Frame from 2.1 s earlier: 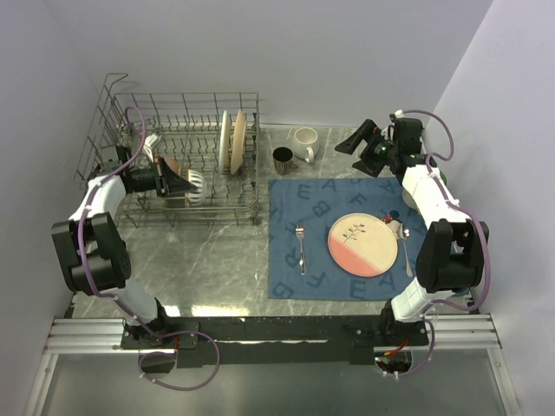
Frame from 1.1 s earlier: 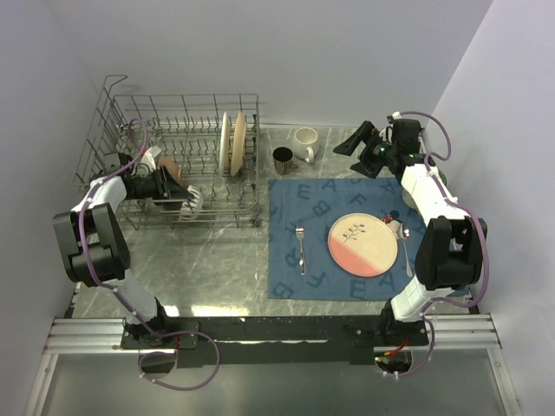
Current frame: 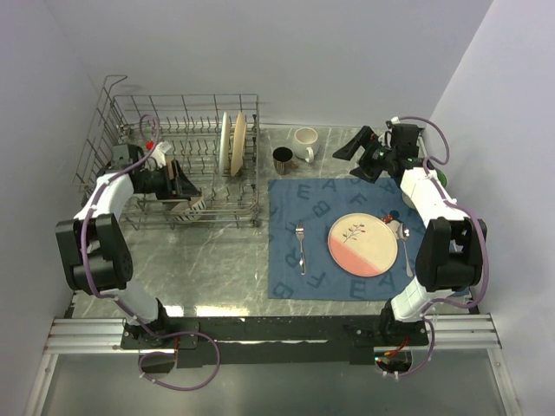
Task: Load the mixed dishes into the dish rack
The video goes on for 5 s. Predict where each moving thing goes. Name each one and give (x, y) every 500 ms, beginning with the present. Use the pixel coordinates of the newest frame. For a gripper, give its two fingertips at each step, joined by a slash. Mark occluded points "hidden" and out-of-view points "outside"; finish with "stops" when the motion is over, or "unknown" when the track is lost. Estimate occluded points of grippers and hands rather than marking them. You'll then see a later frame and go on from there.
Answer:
blue-striped white bowl: (189, 209) (187, 210) (186, 210) (189, 208) (192, 203) (203, 182) (205, 182) (205, 185) (211, 180) (220, 172) (224, 186)
robot's left gripper: (191, 198)/(201, 194) (191, 203)/(203, 202) (205, 204)/(205, 204) (204, 198)/(204, 198) (204, 186)/(204, 186) (208, 168)/(208, 168) (212, 172)/(212, 172) (206, 171)/(206, 171) (205, 170)/(205, 170) (219, 157)/(219, 157) (225, 165)/(225, 165)
robot's right gripper: (334, 155)/(350, 171) (335, 155)/(351, 171) (335, 158)/(351, 174) (334, 164)/(350, 180) (334, 163)/(350, 179) (334, 163)/(350, 179) (334, 164)/(350, 180) (334, 164)/(350, 180) (334, 168)/(350, 184) stops

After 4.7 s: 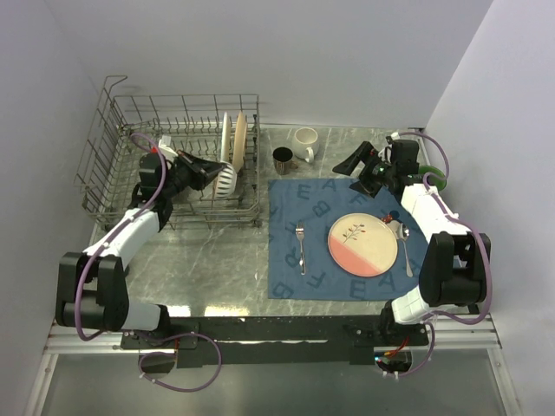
blue-striped white bowl: (225, 180) (224, 189) (222, 195) (221, 198) (221, 201) (220, 204) stops
robot's left gripper: (225, 165)/(225, 165) (222, 168)/(222, 168) (221, 176)/(221, 176) (219, 178)/(219, 178) (221, 183)/(221, 183) (220, 193)/(223, 182) (217, 199)/(223, 181) (212, 199)/(223, 186) (208, 205)/(226, 193) (211, 200)/(228, 194) (217, 203)/(235, 199)
robot's right gripper: (334, 169)/(350, 185) (335, 175)/(351, 191) (334, 176)/(351, 191) (335, 175)/(352, 190) (338, 176)/(354, 192) (339, 179)/(356, 195) (339, 185)/(356, 201) (340, 189)/(356, 204) stops

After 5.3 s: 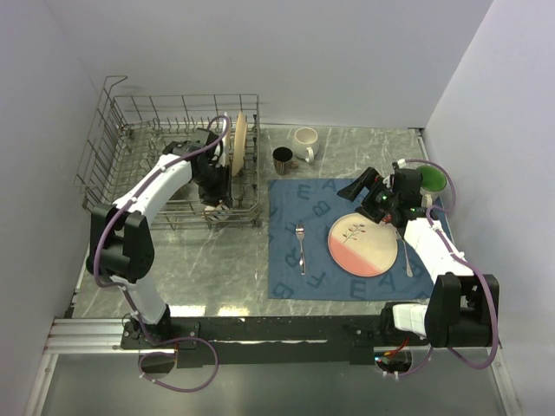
blue-striped white bowl: (219, 208) (219, 208) (213, 207) (211, 208) (210, 210) (210, 212) (211, 218) stops
wire dish rack: (172, 161) (172, 161) (170, 165) (169, 167) (168, 169) stops
robot's left gripper: (222, 207)/(232, 206) (226, 208)/(233, 207) (214, 198)/(217, 195) (216, 195)/(216, 195) (210, 192)/(210, 192) (208, 194)/(208, 194) (207, 202)/(208, 199) (201, 204)/(210, 178) (184, 201)/(199, 176) (214, 147)/(241, 139) (243, 145)/(269, 147)
robot's right gripper: (339, 192)/(356, 208) (339, 194)/(356, 210) (339, 197)/(356, 213) (339, 197)/(356, 213) (339, 197)/(356, 213) (339, 198)/(356, 213) (339, 198)/(356, 213) (340, 198)/(357, 213) (341, 194)/(359, 209) (340, 164)/(361, 175) (306, 151)/(324, 152)

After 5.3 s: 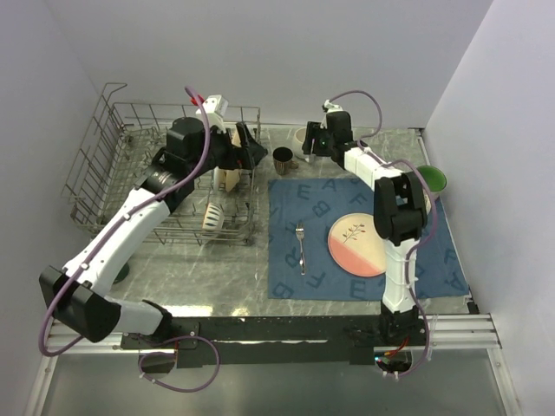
white mug: (305, 143) (305, 143) (305, 143) (304, 143) (303, 141) (309, 142) (307, 117) (302, 101) (285, 99) (274, 99) (269, 99)
robot's left gripper: (240, 149)/(266, 151) (233, 150)/(260, 152) (229, 156)/(257, 157) (228, 157)/(255, 158) (224, 161)/(251, 162) (228, 164)/(255, 164) (233, 156)/(260, 156) (253, 122)/(278, 117) (269, 129)/(287, 119) (273, 123)/(281, 118) (274, 117)/(275, 116)
robot's right gripper: (303, 148)/(320, 149) (303, 148)/(316, 149) (303, 156)/(316, 157) (301, 149)/(311, 150) (305, 151)/(306, 151) (307, 155)/(311, 157) (315, 125)/(317, 128) (311, 110)/(310, 115) (294, 112)/(292, 116) (285, 115)/(283, 119) (276, 112)/(274, 116)

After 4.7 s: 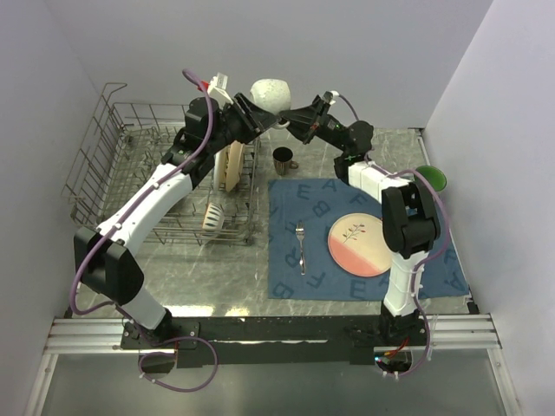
white mug: (271, 99) (267, 100) (263, 101) (261, 104) (263, 96) (239, 85) (193, 109) (146, 135) (138, 141) (137, 139) (135, 138)
robot's left gripper: (272, 122)/(280, 117) (274, 117)/(275, 115) (266, 125)/(269, 123) (260, 127)/(264, 125) (261, 118)/(265, 117) (241, 108)/(245, 107) (156, 116)/(161, 114) (128, 146)/(132, 144) (138, 151)/(141, 148) (140, 147)/(142, 144) (143, 145)/(146, 143)
robot's right gripper: (279, 114)/(277, 118) (276, 112)/(273, 116) (272, 112)/(264, 124) (271, 112)/(260, 129) (262, 142)/(255, 161) (275, 144)/(268, 163) (288, 139)/(282, 161) (302, 139)/(295, 159) (306, 137)/(299, 156) stops

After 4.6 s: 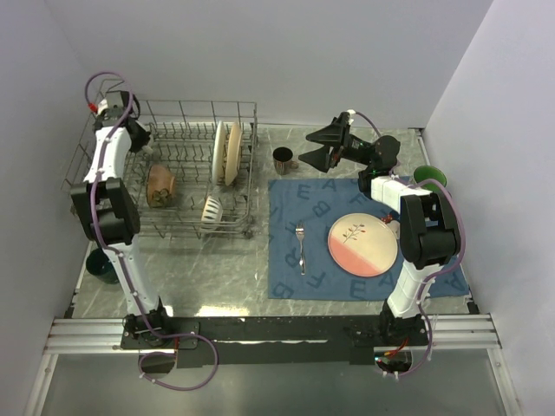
white mug: (136, 139) (134, 137) (132, 136) (125, 133) stops
robot's left gripper: (140, 146)/(143, 144) (142, 144)/(145, 142) (138, 143)/(141, 141) (117, 127)/(119, 124) (126, 135)/(129, 132) (130, 141)/(133, 138) (126, 143)/(135, 130) (118, 142)/(136, 121) (107, 124)/(131, 104) (119, 88)/(150, 81) (156, 104)/(178, 101)
robot's right gripper: (307, 137)/(299, 156) (307, 136)/(299, 155) (307, 136)/(299, 154) (305, 138)/(298, 157) (305, 138)/(297, 157) (304, 139)/(297, 158) (304, 138)/(297, 159) (303, 137)/(297, 159) (298, 141)/(297, 164) (313, 151)/(337, 155) (305, 165)/(323, 161)

